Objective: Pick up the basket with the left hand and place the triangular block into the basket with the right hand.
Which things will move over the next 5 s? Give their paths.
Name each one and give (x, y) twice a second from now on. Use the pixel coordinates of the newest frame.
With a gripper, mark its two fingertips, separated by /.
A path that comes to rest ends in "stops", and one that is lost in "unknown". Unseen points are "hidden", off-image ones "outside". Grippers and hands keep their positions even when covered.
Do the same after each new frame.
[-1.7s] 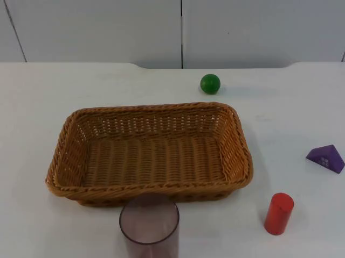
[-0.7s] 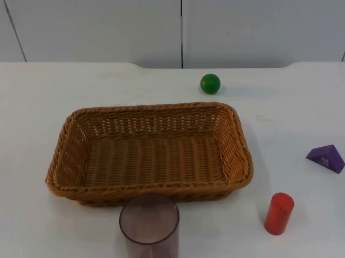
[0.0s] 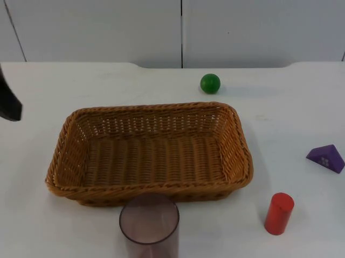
brown wicker basket: (149, 153) (147, 153) (145, 152) (142, 152) (120, 114) (107, 91) stops
purple triangular block: (327, 158) (327, 158) (327, 158) (327, 158) (327, 158) (327, 158) (327, 158) (327, 158) (327, 158) (333, 141) (340, 97)
robot's left gripper: outside/(11, 112) (19, 144)/(68, 135) (56, 169)/(98, 162) (68, 161)/(75, 159) (17, 104)/(24, 101) stops
robot's right gripper: outside outside outside outside outside outside outside (326, 131)/outside (315, 163)/(337, 142) (321, 160)/(330, 151) outside

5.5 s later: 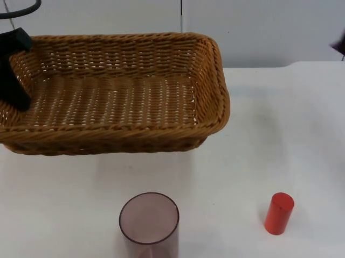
brown wicker basket: (109, 93) (109, 92) (109, 92) (109, 91) (112, 89) (119, 96) (119, 99) stops
purple triangular block: (343, 47) (282, 64) (216, 82) (159, 97) (157, 92) (155, 98) (156, 102) stops
robot's left gripper: (17, 105)/(24, 102) (17, 105)/(24, 102) (17, 105)/(24, 103) (18, 108)/(25, 105) (46, 100)/(52, 97) (56, 112)/(64, 108) outside/(36, 71) outside/(3, 20) outside outside outside
robot's right gripper: outside (179, 29)/(191, 19) (145, 95)/(164, 76) outside outside stops

